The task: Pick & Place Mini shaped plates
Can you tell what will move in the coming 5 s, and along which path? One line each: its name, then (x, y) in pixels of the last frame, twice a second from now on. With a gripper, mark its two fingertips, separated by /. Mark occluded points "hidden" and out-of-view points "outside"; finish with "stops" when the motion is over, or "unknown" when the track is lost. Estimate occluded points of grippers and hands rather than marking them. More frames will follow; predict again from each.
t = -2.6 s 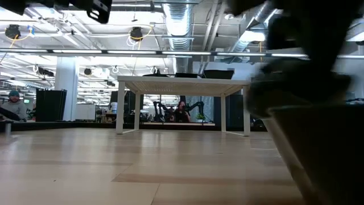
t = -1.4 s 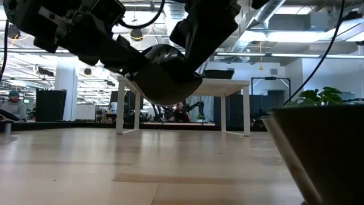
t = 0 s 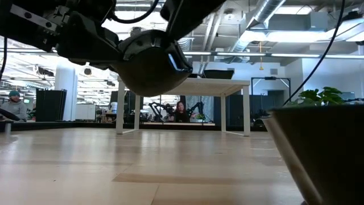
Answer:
black teardrop mini plate: (152, 63) (163, 44) (157, 26) (154, 61) (157, 67) (159, 73) stops
robot's left gripper: (119, 58)/(118, 57) (144, 48)/(143, 47) (148, 20)/(148, 19) (152, 61)/(153, 61) (153, 67)/(154, 67) (154, 52)/(156, 53) (150, 30)/(151, 30) (132, 65)/(133, 65) (136, 72)/(136, 72) (134, 77)/(134, 77) (132, 83)/(132, 83)
robot's right gripper: (172, 39)/(166, 46) outside/(226, 1) outside (245, 25)/(242, 29) (242, 24)/(239, 28) (241, 25)/(237, 28) (204, 24)/(208, 27) (180, 37)/(181, 37) (181, 47)/(181, 47) (176, 68)/(176, 68) (168, 74)/(168, 74)

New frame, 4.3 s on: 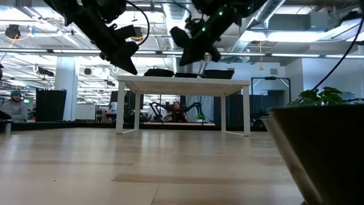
robot's left gripper: (136, 73)/(136, 73) (134, 79)/(134, 79) (132, 84)/(132, 84) (135, 81)/(135, 81) (135, 80)/(136, 80) (137, 80)/(137, 80) (138, 79)/(138, 79) (143, 72)/(143, 72) (143, 73)/(143, 73) (147, 81)/(147, 81) (147, 80)/(147, 80)
robot's right gripper: (180, 62)/(180, 62) (169, 76)/(169, 76) (168, 68)/(168, 68) (176, 80)/(176, 80) (170, 78)/(170, 78) (167, 75)/(167, 75) (169, 72)/(169, 72) (175, 77)/(175, 77) (174, 77)/(174, 77) (174, 79)/(174, 79) (170, 79)/(170, 79)

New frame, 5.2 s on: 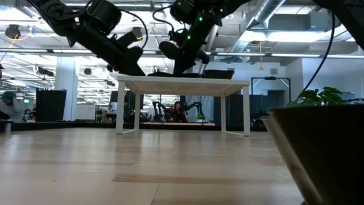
black angular mini dish: (324, 154) (324, 154) (324, 154) (324, 154) (324, 154) (324, 154) (324, 154) (321, 154) (318, 117) (279, 50) (219, 40)
robot's left gripper: (146, 78)/(146, 78) (141, 49)/(141, 49) (139, 36)/(139, 36) (140, 28)/(140, 28) (141, 26)/(141, 26) (141, 25)/(141, 25) (142, 23)/(142, 23) (142, 22)/(142, 21) stops
robot's right gripper: (173, 76)/(173, 76) (180, 19)/(180, 19) (225, 6)/(225, 6) outside (171, 17)/(174, 32) (329, 37)/(318, 59) outside/(357, 113) outside/(353, 142) outside (283, 59)/(282, 60) (226, 41)/(226, 42)

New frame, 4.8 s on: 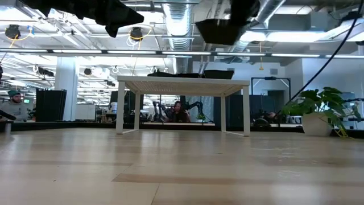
black angular mini dish: (221, 32) (217, 53) (215, 70) (218, 73) stops
robot's left gripper: (143, 19)/(143, 19) (143, 19)/(143, 19) (143, 20)/(143, 19) (143, 20)/(143, 20) (142, 19)/(142, 19) outside outside (89, 10)/(89, 9) (90, 9)/(89, 9) (92, 20)/(91, 19) (96, 30)/(96, 30)
robot's right gripper: (233, 36)/(233, 36) (227, 53)/(227, 53) (224, 70)/(224, 70) (223, 69)/(227, 71) (226, 41)/(229, 43) outside (284, 3)/(279, 8) (311, 21)/(304, 26) (316, 31)/(308, 35) (315, 28)/(308, 33) (315, 28)/(308, 33)

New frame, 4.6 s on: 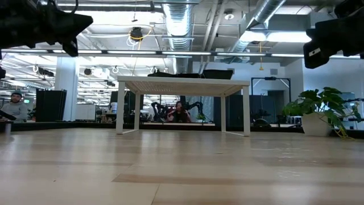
robot's left gripper: (92, 20)/(92, 20) (97, 33)/(97, 32) (100, 43)/(99, 43) (100, 47)/(100, 46) (98, 41)/(98, 41) (91, 46)/(91, 45) stops

